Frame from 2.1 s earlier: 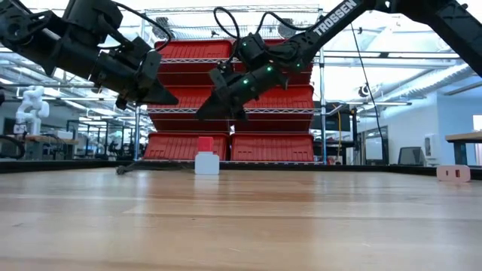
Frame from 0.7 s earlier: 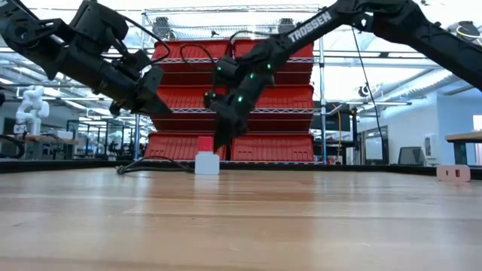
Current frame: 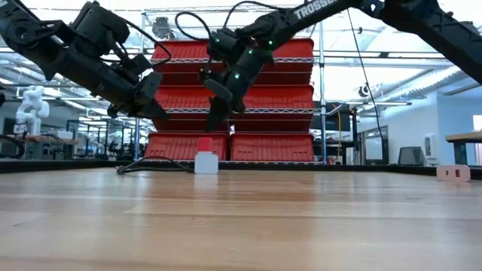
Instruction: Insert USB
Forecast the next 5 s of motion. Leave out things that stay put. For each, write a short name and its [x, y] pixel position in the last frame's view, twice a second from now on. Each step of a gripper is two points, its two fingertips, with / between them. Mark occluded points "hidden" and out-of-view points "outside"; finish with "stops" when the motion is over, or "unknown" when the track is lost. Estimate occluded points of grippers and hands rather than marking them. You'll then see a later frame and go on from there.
red USB charger: [205, 145] [197, 145] [198, 145] [200, 143] [198, 139] [202, 137] [206, 136] [213, 139] stops
black USB cable: [154, 166] [145, 166] stops
robot's left gripper: [169, 119]/[170, 119] [169, 119]/[170, 119] [170, 118]/[170, 117] [170, 117]/[171, 117] [176, 128]/[176, 128] [165, 121]/[165, 121] [166, 117]/[166, 117] [167, 116]/[167, 116] [171, 110]/[171, 110] [175, 105]/[175, 105] [160, 144]/[160, 144]
robot's right gripper: [207, 130]/[207, 130] [202, 131]/[202, 131] [200, 138]/[200, 138] [214, 148]/[214, 148] [210, 147]/[210, 147] [217, 148]/[217, 148] [217, 123]/[217, 123] [218, 113]/[218, 113] [212, 132]/[212, 132] [209, 129]/[209, 129] [218, 139]/[219, 141]

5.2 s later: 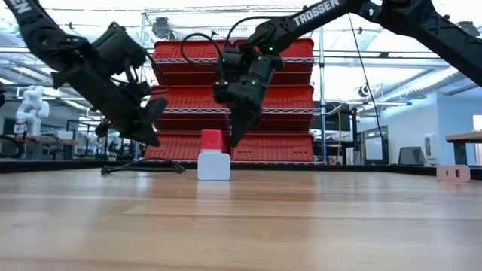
black USB cable: [143, 167] [143, 167] [143, 167] [143, 167] [147, 168] [151, 168] [152, 168] [152, 168] [153, 168] [180, 156] [213, 140]
robot's left gripper: [159, 145]/[159, 145] [163, 144]/[163, 143] [159, 162]/[159, 162] [168, 171]/[178, 166] [182, 175]/[193, 168] [187, 171]/[187, 170] [188, 140]/[188, 140] [178, 166]/[188, 160] [182, 174]/[188, 172] [191, 149]/[192, 148] [204, 82]/[204, 80]
robot's right gripper: [232, 143]/[233, 145] [260, 173]/[260, 174] [254, 156]/[254, 158] [248, 149]/[248, 151] [248, 149]/[248, 151] [248, 149]/[248, 151] [248, 127]/[248, 129] [245, 122]/[245, 124] [244, 121]/[244, 124] [246, 112]/[246, 114] [244, 86]/[241, 92]

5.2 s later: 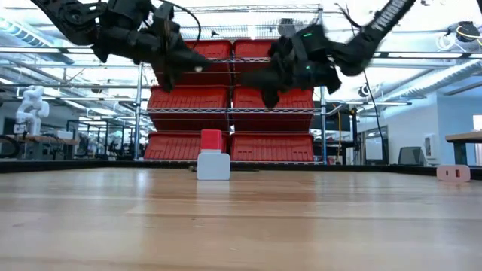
black USB cable: [226, 134] [232, 122] [232, 114] [232, 117] [232, 120] [235, 124] [238, 129] [240, 134] [241, 138] stops
robot's left gripper: [208, 63]/[208, 61] [211, 39]/[211, 37] [208, 21]/[207, 18] [212, 19]/[211, 16] [215, 36]/[214, 32] [218, 52]/[217, 42] [213, 76]/[217, 69] [197, 99]/[202, 97] [188, 106]/[194, 105] [183, 110]/[190, 110] [183, 110]/[190, 109]
robot's right gripper: [241, 76]/[239, 82] [229, 28]/[226, 35] [221, 10]/[217, 16] [213, 9]/[212, 11] [210, 16]/[210, 16] [209, 26]/[209, 26] [222, 49]/[222, 49] [220, 81]/[220, 81] [217, 96]/[217, 96] [218, 104]/[218, 104] [218, 98]/[218, 98]

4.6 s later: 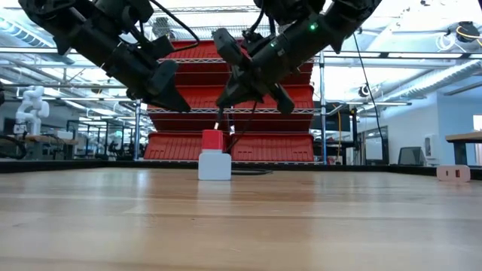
white power strip: [215, 166] [216, 166] [218, 166] [218, 166] [217, 166] [217, 166] [221, 166] [227, 166] [232, 165] [241, 165] [248, 165]
red USB charger: [212, 141] [214, 141] [215, 141] [215, 141] [215, 141] [215, 141] [218, 141] [224, 142] [230, 143] [239, 144] [247, 145]
robot's right gripper: [219, 104]/[219, 104] [218, 98]/[218, 98] [207, 103]/[207, 103] [212, 104]/[212, 104] [210, 105]/[210, 105] [207, 109]/[207, 109] [214, 107]/[214, 107] [215, 109]/[215, 109] [222, 115]/[222, 115] [231, 121]/[231, 121] [242, 112]/[242, 112]

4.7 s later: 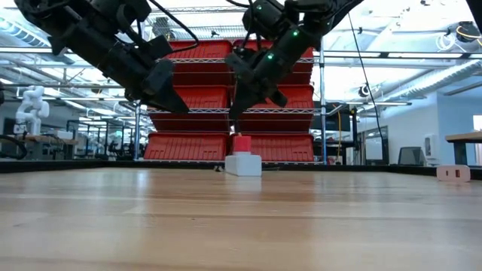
robot's right gripper: [232, 117]/[232, 117] [237, 112]/[237, 112] [243, 114]/[243, 114] [242, 112]/[242, 112] [241, 112]/[241, 112] [242, 114]/[242, 114] [243, 114]/[243, 114] [241, 113]/[241, 113] [241, 114]/[241, 114] stops

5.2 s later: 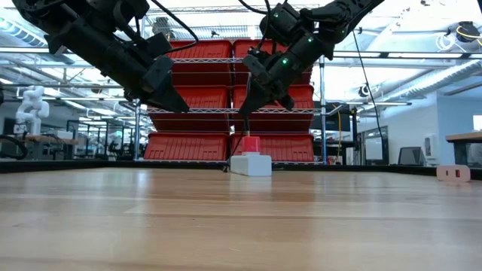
white power strip: [251, 165] [253, 165] [255, 165] [255, 165] [258, 165] [258, 165] [258, 165] [258, 165] [258, 165] [247, 165] [230, 164]
red USB charger: [251, 145] [254, 145] [255, 145] [255, 145] [258, 145] [258, 145] [258, 145] [258, 145] [258, 145] [246, 145] [228, 145]
robot's right gripper: [242, 118]/[242, 118] [247, 118]/[247, 118] [249, 123]/[249, 123] [250, 126]/[250, 126] [254, 130]/[256, 131] [247, 121]/[252, 123] [253, 110]/[260, 113] [273, 117]/[279, 119] [265, 127]/[265, 127] [272, 158]/[272, 158] [224, 153]/[224, 153]

